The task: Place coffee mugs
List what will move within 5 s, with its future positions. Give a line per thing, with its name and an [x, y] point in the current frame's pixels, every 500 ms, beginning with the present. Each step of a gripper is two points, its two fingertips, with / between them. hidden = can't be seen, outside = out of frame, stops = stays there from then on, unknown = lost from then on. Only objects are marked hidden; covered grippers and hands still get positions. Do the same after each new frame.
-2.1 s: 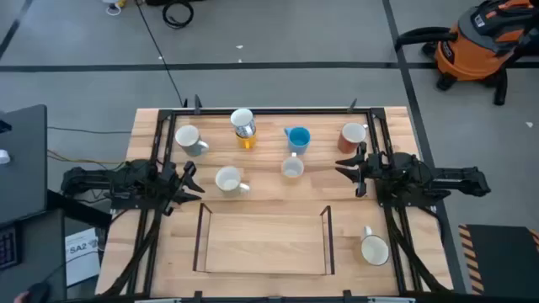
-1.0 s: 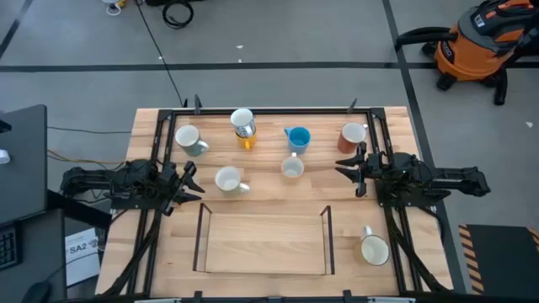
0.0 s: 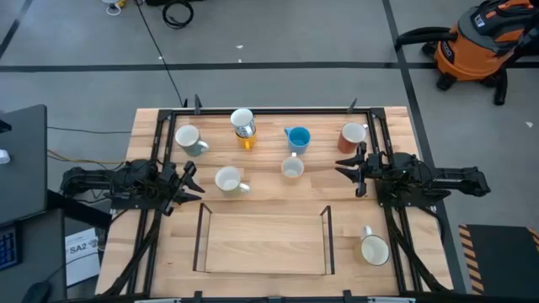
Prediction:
robot's left gripper: [205, 192]/[202, 199] [201, 167]/[199, 173] [191, 141]/[192, 145] [191, 127]/[195, 130] [178, 121]/[183, 124] [176, 123]/[181, 125] [181, 124]/[186, 126] [182, 122]/[185, 126] [180, 122]/[184, 126] [182, 127]/[185, 131] [184, 130]/[185, 131]

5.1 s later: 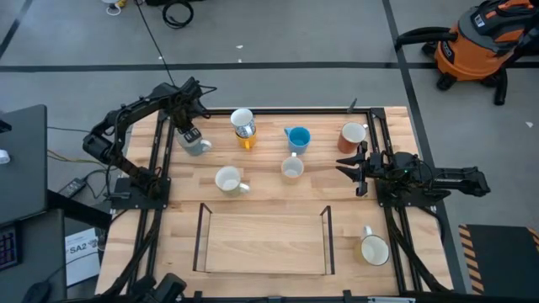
gray-green mug with white handle: [193, 141] [206, 150] [219, 159] [227, 186] [227, 235] [227, 250] [228, 256] stops
robot's left gripper: [184, 130]/[185, 131] [185, 118]/[186, 119] [204, 120]/[204, 122] [220, 175]/[220, 176] [219, 218]/[220, 220] [224, 236]/[224, 238] [223, 241]/[223, 243] stops

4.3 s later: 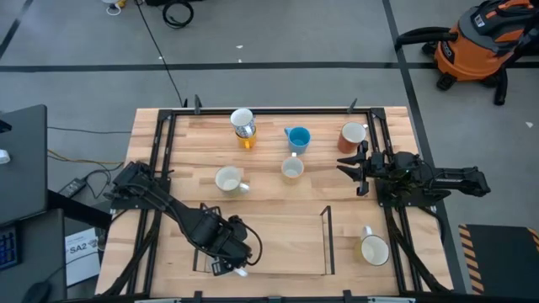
robot's left gripper: [220, 242]/[221, 244] [221, 242]/[222, 244] [223, 243]/[223, 245] [221, 242]/[222, 244] [221, 242]/[221, 245] [219, 239]/[221, 247] [217, 236]/[218, 247] [222, 211]/[224, 222] [224, 158]/[227, 167] [227, 151]/[230, 160] [225, 153]/[229, 161]

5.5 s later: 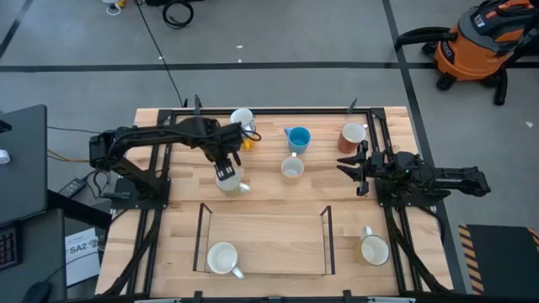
light green mug with white handle: [230, 181] [230, 181] [233, 180] [237, 179] [248, 180] [265, 199] [267, 236] [263, 251] [258, 252] [253, 252] [253, 254]
robot's left gripper: [223, 159]/[227, 166] [225, 162]/[228, 170] [228, 163]/[232, 170] [231, 166]/[232, 167] [243, 164]/[243, 165] [263, 180]/[263, 182] [266, 219]/[265, 221] [264, 234]/[263, 236] [257, 235]/[256, 237] stops

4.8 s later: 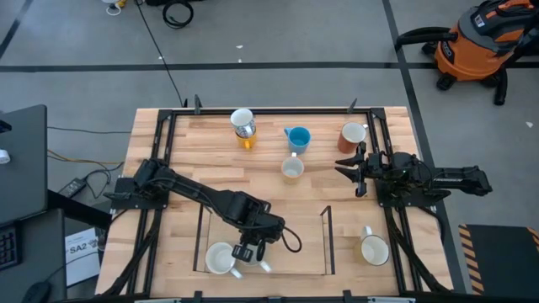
robot's left gripper: [258, 236]/[257, 238] [259, 237]/[258, 240] [263, 236]/[260, 244] [268, 234]/[264, 246] [268, 234]/[264, 246] [264, 244]/[259, 256] [264, 239]/[258, 250] [248, 183]/[243, 197] [249, 156]/[249, 167] [253, 152]/[253, 163] [253, 152]/[253, 164]
robot's right gripper: [334, 167]/[334, 162] [334, 167]/[334, 162] [334, 167]/[334, 162] [334, 167]/[334, 162] [334, 167]/[334, 162] [334, 167]/[334, 162] [337, 163]/[337, 159] [353, 151]/[353, 146] [347, 143]/[348, 138] stops

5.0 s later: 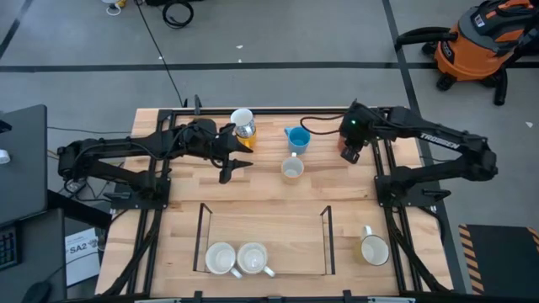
red-brown mug with white handle: [352, 138] [352, 138] [352, 138] [352, 138] [354, 139] [357, 148] [354, 159] [351, 162] stops
robot's right gripper: [345, 143]/[347, 139] [354, 145]/[355, 141] [353, 146]/[354, 142] [352, 149]/[353, 145] [352, 149]/[352, 148] [348, 156]/[349, 155] [342, 162]/[343, 162] [337, 161]/[339, 161] [334, 161]/[339, 161] [334, 161]/[340, 161] [339, 152]/[345, 152]

